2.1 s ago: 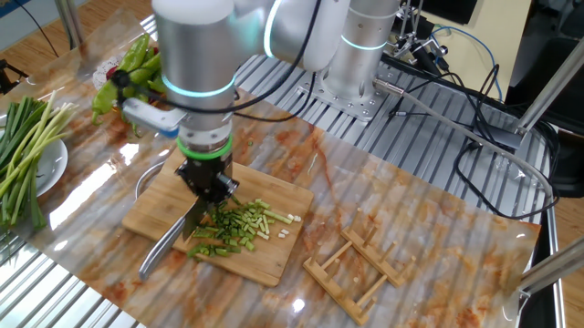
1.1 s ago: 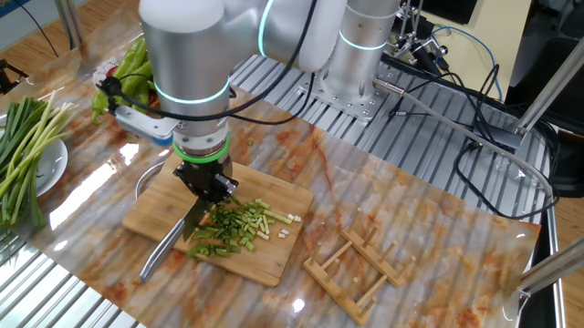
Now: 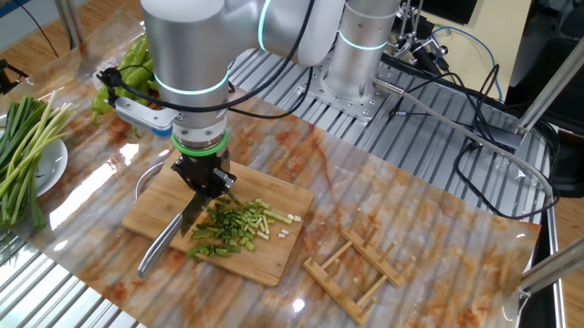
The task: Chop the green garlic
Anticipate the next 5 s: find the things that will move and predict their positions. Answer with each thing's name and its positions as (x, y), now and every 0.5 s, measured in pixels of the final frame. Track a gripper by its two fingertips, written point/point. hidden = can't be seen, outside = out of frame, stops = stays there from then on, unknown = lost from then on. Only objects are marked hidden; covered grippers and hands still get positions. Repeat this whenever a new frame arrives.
steel cleaver: (189, 213) (191, 211) (193, 209) (192, 210) (189, 214) (194, 210) (190, 213) (186, 210) (184, 205) (193, 208) (201, 211)
gripper: (207, 200)/(206, 200) (207, 202)/(206, 202) (208, 202)/(207, 202) (208, 203)/(208, 203) (208, 204)/(208, 204) (212, 202)/(211, 201) (208, 204)/(208, 204) (207, 200)/(207, 200) (208, 197)/(207, 197) (214, 200)/(214, 199) (223, 201)/(223, 200)

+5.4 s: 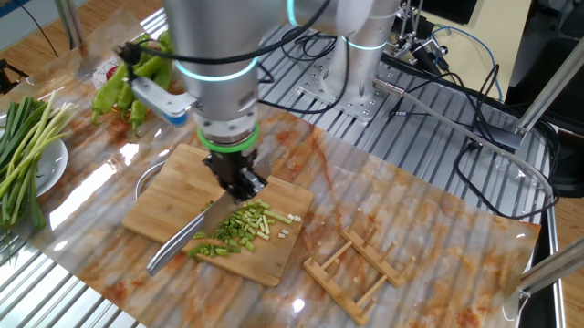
steel cleaver: (214, 212) (238, 209) (264, 205) (278, 207) (279, 210) (281, 211) (282, 213) (289, 214) (307, 218) (331, 225) (339, 230)
gripper: (241, 202)/(240, 202) (268, 200)/(268, 200) (296, 197)/(296, 197) (302, 199)/(302, 199) (302, 200)/(302, 200) (302, 200)/(302, 200) (302, 200)/(302, 200) (304, 201)/(304, 201) (329, 207)/(328, 207) (352, 217)/(351, 216) (359, 222)/(359, 222)

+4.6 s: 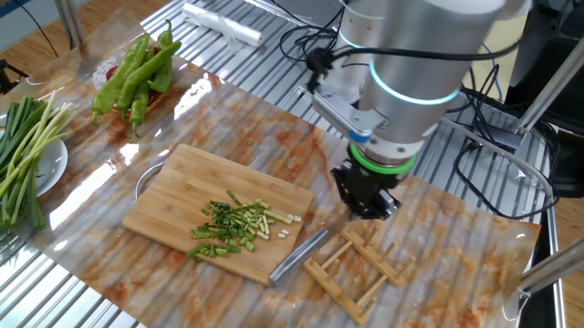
steel cleaver: (336, 226) (340, 231) (339, 238) (336, 249) (331, 255) (327, 257) stops
gripper: (355, 218)/(355, 218) (359, 224)/(359, 223) (358, 230)/(357, 230) (354, 242)/(353, 242) (349, 249)/(348, 249) (344, 250)/(344, 250) (343, 253)/(342, 253) (343, 252)/(343, 251) (343, 253)/(343, 252) (343, 252)/(343, 252) (347, 256)/(340, 249)

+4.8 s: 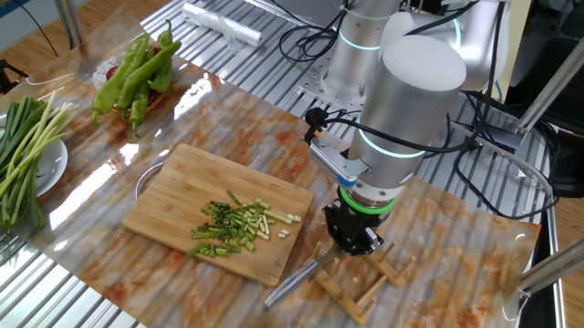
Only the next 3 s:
gripper: (343, 253)/(342, 252) (348, 256)/(341, 249) (354, 249)/(347, 242) (358, 238)/(351, 231) (352, 227)/(344, 220) (326, 216)/(323, 214) (294, 214)/(294, 214)

